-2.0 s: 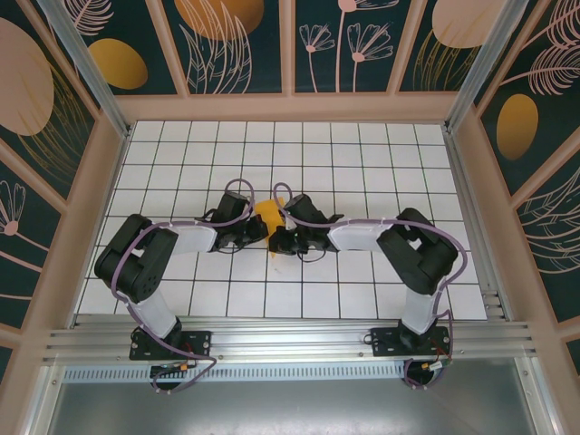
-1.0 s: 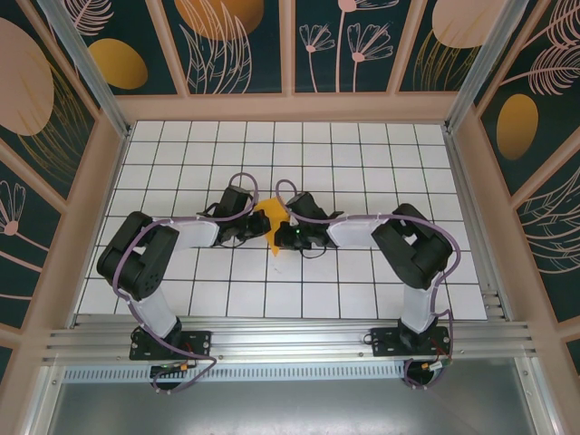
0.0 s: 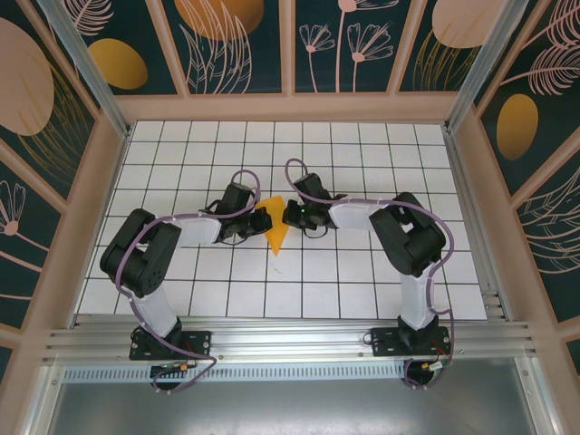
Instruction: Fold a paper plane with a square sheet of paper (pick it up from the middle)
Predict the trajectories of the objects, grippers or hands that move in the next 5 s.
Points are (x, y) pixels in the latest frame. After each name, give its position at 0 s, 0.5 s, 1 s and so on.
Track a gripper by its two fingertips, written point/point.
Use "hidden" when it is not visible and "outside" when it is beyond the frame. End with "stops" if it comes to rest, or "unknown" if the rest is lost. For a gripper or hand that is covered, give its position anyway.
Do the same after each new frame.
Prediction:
robot's right gripper: (286, 219)/(287, 219) (285, 217)/(286, 218) (278, 238)/(280, 238) (277, 239)/(278, 239) (276, 239)/(278, 239) (276, 240)/(278, 240) (275, 238)/(277, 238) (274, 248)/(275, 249) (273, 252)/(275, 252) (282, 231)/(283, 231) (280, 231)/(281, 231)

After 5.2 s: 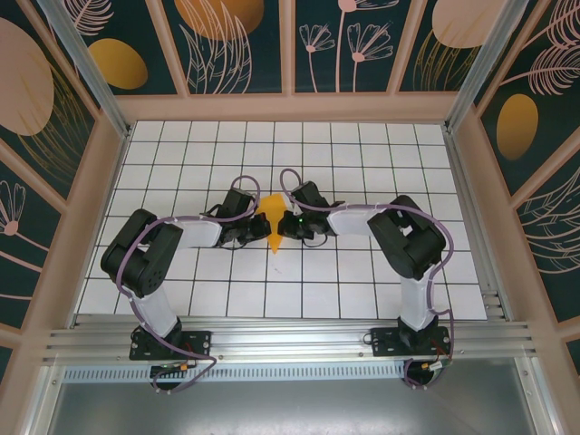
robot's left gripper: (268, 230)/(268, 230) (267, 229)/(267, 229) (267, 229)/(267, 229) (267, 229)/(267, 229) (267, 229)/(267, 229) (267, 229)/(268, 229) (269, 232)/(270, 232) (261, 234)/(263, 234) (260, 232)/(263, 232) (261, 238)/(263, 237) (270, 245)/(272, 245)
robot's right gripper: (281, 231)/(282, 232) (282, 220)/(283, 220) (285, 221)/(286, 221) (282, 214)/(283, 214) (284, 213)/(285, 213) (287, 206)/(288, 206) (298, 219)/(299, 219) (279, 228)/(280, 229) stops

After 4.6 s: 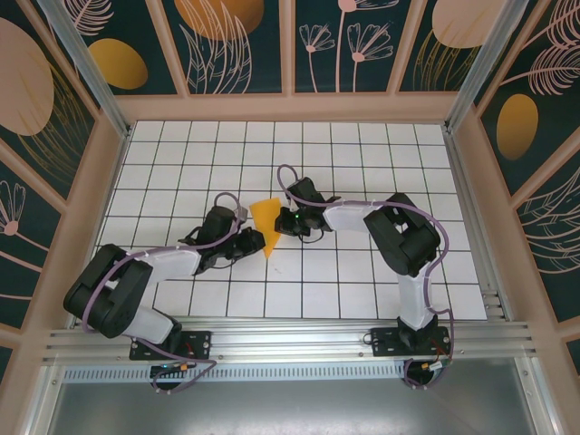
orange paper sheet: (267, 222) (267, 222) (267, 222) (267, 222) (267, 222) (267, 222) (267, 222) (267, 222) (268, 222) (270, 220) (282, 221)
robot's left gripper: (263, 243)/(266, 241) (271, 245)/(272, 245) (268, 249)/(269, 248) (268, 248)/(268, 248) (268, 248)/(268, 248) (268, 249)/(268, 248) (264, 241)/(270, 238) (257, 229)/(269, 226) (260, 231)/(267, 229) (272, 224)/(272, 224) (283, 218)/(283, 218)
robot's right gripper: (277, 229)/(278, 229) (277, 229)/(277, 229) (273, 230)/(273, 230) (273, 240)/(273, 240) (274, 239)/(274, 239) (286, 223)/(286, 223) (297, 206)/(307, 209) (290, 216)/(303, 221) (289, 216)/(305, 222) (306, 207)/(322, 214) (311, 214)/(325, 222)

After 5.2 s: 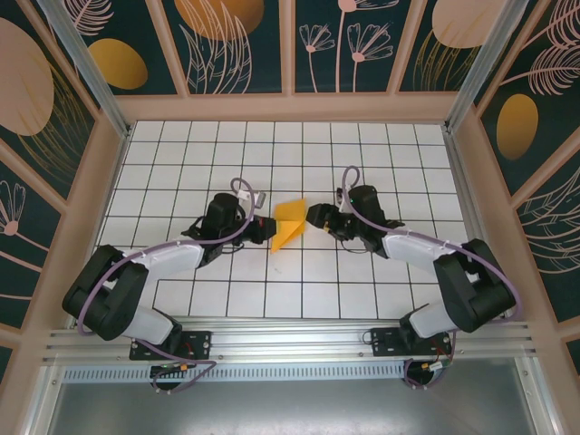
orange paper sheet: (288, 223) (280, 228) (279, 227) (277, 226) (278, 224) (299, 212) (309, 222) (310, 225) stops
robot's left gripper: (279, 225)/(279, 225) (272, 233)/(272, 233) (270, 232)/(271, 231) (262, 231)/(266, 231) (259, 229)/(267, 228) (255, 206)/(275, 207) (263, 212)/(280, 220) (283, 221)/(298, 235) (294, 228)/(302, 238) (300, 229)/(304, 235) (302, 231)/(303, 232)
robot's right gripper: (306, 216)/(320, 224) (286, 233)/(297, 239) (283, 231)/(289, 234) (281, 228)/(286, 230) (284, 226)/(284, 226) (302, 202)/(302, 202) (313, 217)/(313, 217) (315, 225)/(315, 225) (315, 226)/(315, 226) (312, 225)/(312, 225) (311, 217)/(317, 228)

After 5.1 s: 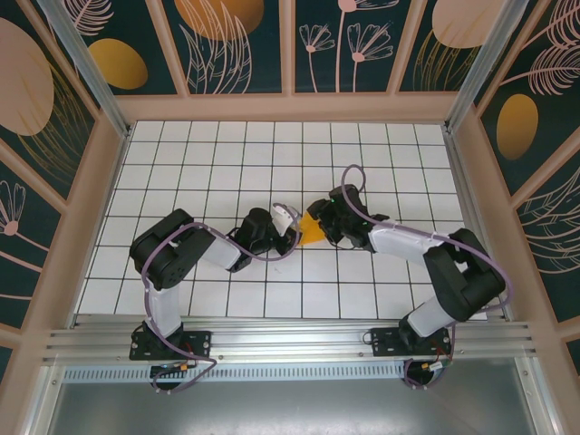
robot's right gripper: (312, 212)/(321, 225) (317, 223)/(324, 229) (313, 218)/(319, 223) (312, 221)/(320, 227) (312, 223)/(321, 230) (312, 223)/(321, 229) (312, 223)/(320, 229) (311, 222)/(320, 229) (311, 221)/(321, 228) (308, 225)/(318, 232) (307, 224)/(318, 231)

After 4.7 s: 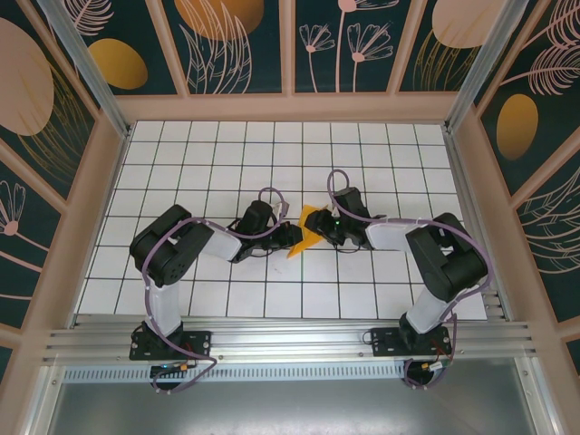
orange paper sheet: (308, 228) (307, 228) (307, 228) (307, 228) (307, 227) (308, 227) (310, 227) (312, 227) (314, 229) (319, 234) (323, 233)
robot's left gripper: (302, 236)/(304, 236) (301, 236)/(305, 234) (297, 238)/(302, 237) (292, 232)/(300, 230) (290, 237)/(298, 235) (297, 235)/(305, 234) (302, 234)/(308, 233) (304, 234)/(307, 234) (308, 232)/(310, 233) (313, 237)/(315, 238) (316, 237)/(318, 237)
robot's right gripper: (307, 224)/(318, 231) (307, 224)/(318, 231) (307, 223)/(317, 231) (307, 223)/(317, 230) (307, 223)/(317, 230) (307, 223)/(318, 230) (309, 224)/(319, 232) (313, 225)/(323, 232) (319, 215)/(332, 225) (320, 219)/(332, 229) (323, 222)/(333, 230)

